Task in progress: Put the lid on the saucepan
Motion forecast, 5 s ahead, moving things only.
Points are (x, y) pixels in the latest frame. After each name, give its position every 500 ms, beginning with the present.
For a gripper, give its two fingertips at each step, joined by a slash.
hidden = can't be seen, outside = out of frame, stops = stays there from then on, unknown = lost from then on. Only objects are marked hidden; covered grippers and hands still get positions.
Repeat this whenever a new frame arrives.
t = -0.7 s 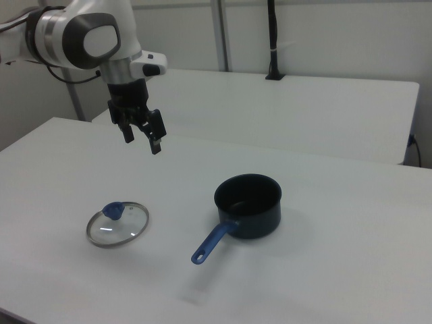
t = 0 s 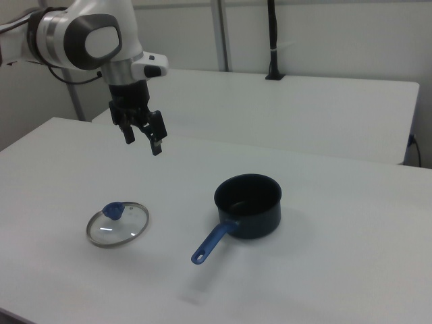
glass lid with blue knob: (117, 223) (117, 223) (117, 223) (117, 223) (117, 223) (117, 223) (118, 223) (118, 214) (124, 194) (157, 190) (189, 185)
gripper: (158, 153)/(133, 143) (153, 165)/(129, 155) (138, 187)/(115, 177) (129, 201)/(112, 189) (124, 212)/(108, 199) (124, 219)/(110, 207) (124, 220)/(113, 211) (124, 215)/(114, 207) (128, 184)/(117, 178) (148, 173)/(137, 166) (193, 174)/(183, 166)

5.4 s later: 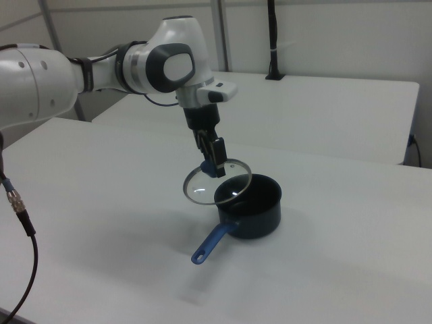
glass lid with blue knob: (217, 181) (240, 184) (250, 187) (249, 190) (248, 193) stops
gripper: (222, 176)/(213, 168) (245, 179)/(236, 170) (257, 187)/(248, 178) (257, 192)/(248, 183) (257, 192)/(248, 183) (256, 188)/(247, 180) (255, 189)/(246, 181) (256, 189)/(244, 178) (257, 179)/(243, 167) (220, 155)/(203, 144) (174, 154)/(154, 144)

